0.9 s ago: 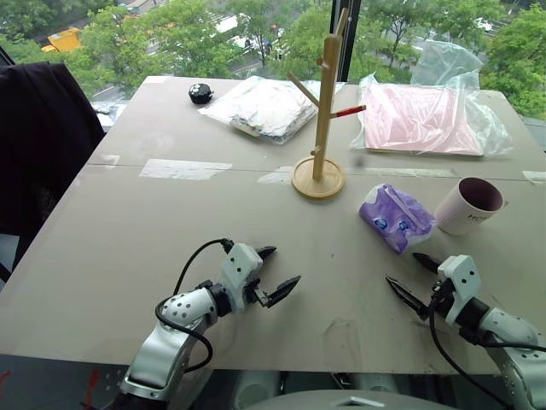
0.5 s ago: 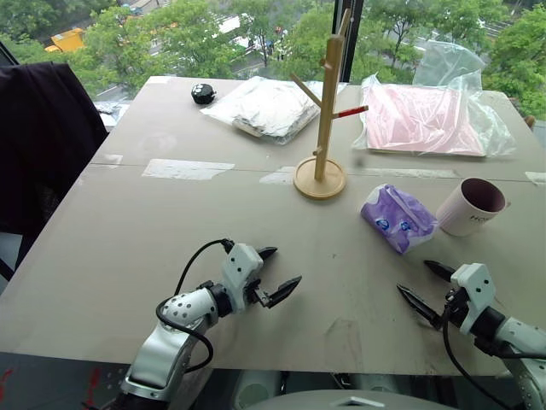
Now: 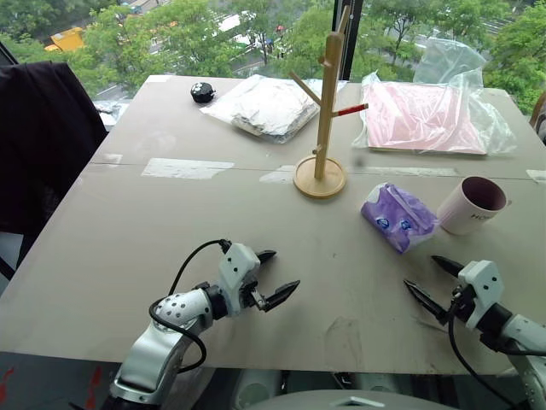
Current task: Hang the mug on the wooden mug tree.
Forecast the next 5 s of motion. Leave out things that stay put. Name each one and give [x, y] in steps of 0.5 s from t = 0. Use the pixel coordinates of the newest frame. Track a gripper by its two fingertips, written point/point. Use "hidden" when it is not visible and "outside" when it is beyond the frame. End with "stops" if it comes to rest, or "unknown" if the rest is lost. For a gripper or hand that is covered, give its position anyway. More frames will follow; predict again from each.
pale pink mug: [471, 206] [471, 206] [471, 206] [471, 206] [471, 206] [471, 206] [462, 202] [456, 198] [458, 201] [420, 185] [386, 161]
left gripper: [276, 252]/[300, 280] [290, 242]/[311, 276] [303, 233]/[322, 272] [320, 229]/[335, 273] [345, 225]/[356, 272] [370, 220]/[377, 271] [371, 212]/[381, 261] [367, 205]/[382, 252] [368, 201]/[383, 247] [330, 193]/[358, 226] [304, 182]/[341, 206]
right gripper: [431, 255]/[404, 279] [418, 240]/[398, 258] [405, 225]/[392, 237] [420, 222]/[410, 233] [469, 211]/[451, 225] [518, 199]/[492, 217] [508, 197]/[481, 211] [485, 198]/[467, 206] [476, 202]/[471, 206] [437, 168]/[435, 173] [400, 129]/[398, 134]

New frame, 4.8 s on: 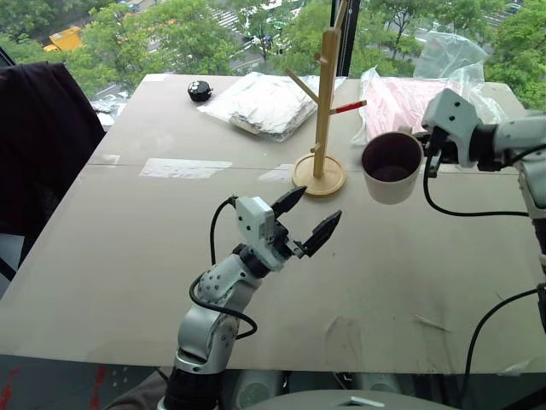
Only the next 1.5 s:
pale pink mug: [392, 167] [376, 152] [359, 137] [349, 135]
left gripper: [306, 186]/[342, 210] [300, 176]/[339, 199] [294, 165]/[335, 189] [292, 161]/[334, 184]
right gripper: [408, 135]/[406, 140] [387, 119]/[386, 124] [367, 103]/[366, 108] [355, 95]/[354, 106]

